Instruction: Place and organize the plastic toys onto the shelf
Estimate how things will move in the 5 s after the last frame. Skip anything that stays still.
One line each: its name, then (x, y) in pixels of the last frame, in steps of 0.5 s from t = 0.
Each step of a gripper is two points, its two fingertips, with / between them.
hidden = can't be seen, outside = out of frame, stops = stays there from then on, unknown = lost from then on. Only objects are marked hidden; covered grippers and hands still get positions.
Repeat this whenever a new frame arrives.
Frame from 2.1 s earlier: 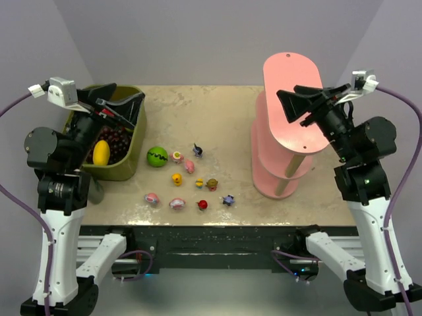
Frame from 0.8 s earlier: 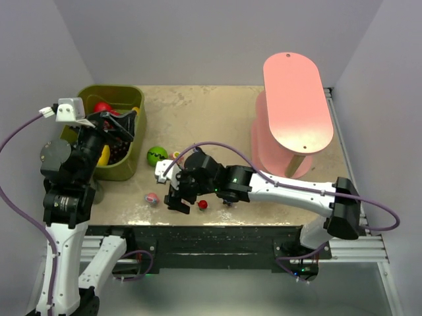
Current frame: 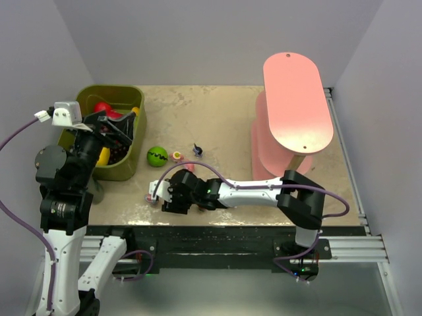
robot's left gripper: (106, 109)/(133, 110) (106, 110)/(133, 111) (105, 111)/(133, 112) (108, 114)/(135, 115) (114, 119)/(140, 120) (122, 124)/(146, 124) (124, 123)/(148, 124) (128, 126)/(151, 127) stops
robot's right gripper: (172, 208)/(174, 193) (175, 209)/(176, 198) (175, 205)/(178, 196) (175, 173)/(183, 166) (210, 134)/(221, 129) (242, 112)/(254, 109) (237, 113)/(249, 110) (271, 82)/(283, 81) (274, 77)/(285, 76) (275, 76)/(287, 75) (270, 77)/(286, 75)

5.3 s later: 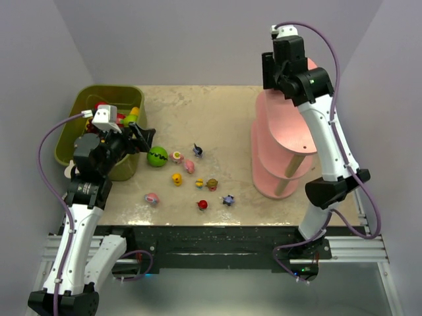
robot's left gripper: (131, 127)/(154, 128) (131, 128)/(154, 129) (131, 128)/(154, 129) (132, 128)/(154, 129) (132, 128)/(154, 129) (132, 128)/(155, 129) (133, 128)/(155, 129) (133, 129)/(155, 131) (134, 134)/(156, 136) (130, 138)/(152, 138) (130, 140)/(152, 139)
robot's right gripper: (271, 78)/(288, 76) (274, 75)/(289, 74) (275, 74)/(286, 73) (278, 65)/(289, 66) (278, 60)/(289, 62) (269, 61)/(290, 64) (279, 54)/(304, 59) (232, 91)/(253, 86) (192, 175)/(205, 161) (181, 180)/(194, 168) (180, 169)/(190, 163)

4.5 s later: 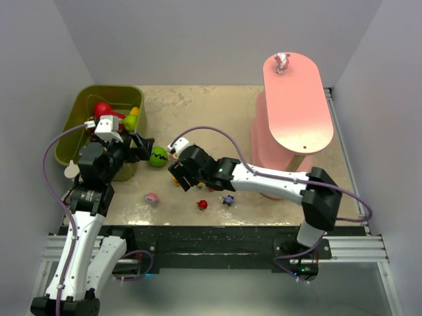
robot's right gripper: (181, 180)/(194, 168) (180, 169)/(190, 163) (182, 168)/(193, 162) (186, 166)/(196, 161) (189, 164)/(196, 160) (189, 127)/(199, 123) (221, 100)/(232, 97) (265, 80)/(278, 79) (276, 80)/(288, 78) (281, 82)/(294, 80) (280, 80)/(292, 78)

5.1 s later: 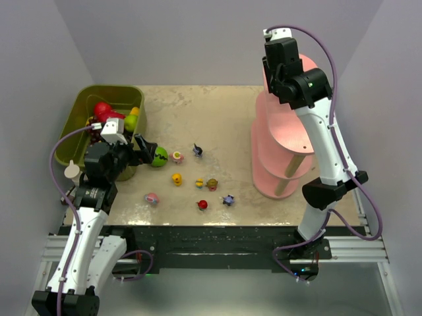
robot's left gripper: (134, 144)/(155, 143) (134, 144)/(155, 143) (134, 144)/(156, 143) (131, 143)/(153, 142) (116, 147)/(139, 141) (91, 140)/(117, 132) (100, 141)/(126, 135) (101, 140)/(128, 135) (109, 147)/(134, 143) (108, 151)/(131, 146) (125, 162)/(146, 156)
robot's right gripper: (279, 80)/(291, 77) (274, 81)/(295, 76) (276, 72)/(303, 68) (234, 101)/(254, 86) (174, 177)/(184, 157) (155, 216)/(163, 197) (149, 211)/(156, 193) (148, 205)/(152, 195) (152, 202)/(155, 194) (165, 163)/(173, 157) (200, 119)/(210, 114)

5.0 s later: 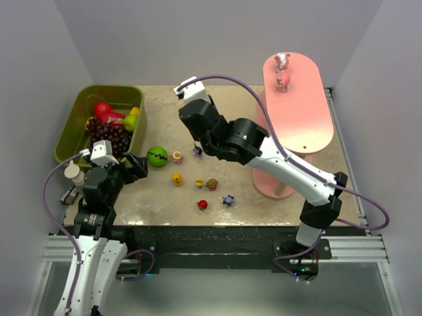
robot's right gripper: (198, 120)/(208, 115) (250, 105)/(262, 102) (273, 103)/(286, 101) (283, 101)/(295, 100) (282, 99)/(294, 97) (280, 100)/(291, 97) (280, 101)/(294, 98) (274, 101)/(299, 95) (272, 92)/(300, 85) (204, 133)/(220, 117) (175, 166)/(186, 153)

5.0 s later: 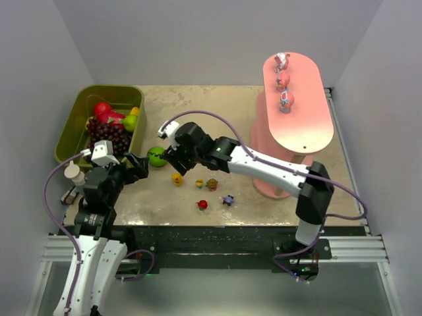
robot's right gripper: (175, 166)/(186, 153) (168, 165)/(176, 153) (171, 156)/(179, 146) (173, 163)/(179, 154) (175, 162)/(180, 156) (182, 141)/(190, 135) (205, 123)/(216, 118) (236, 112)/(248, 108) (261, 120)/(274, 117) (275, 122)/(289, 120) (282, 123)/(296, 121)

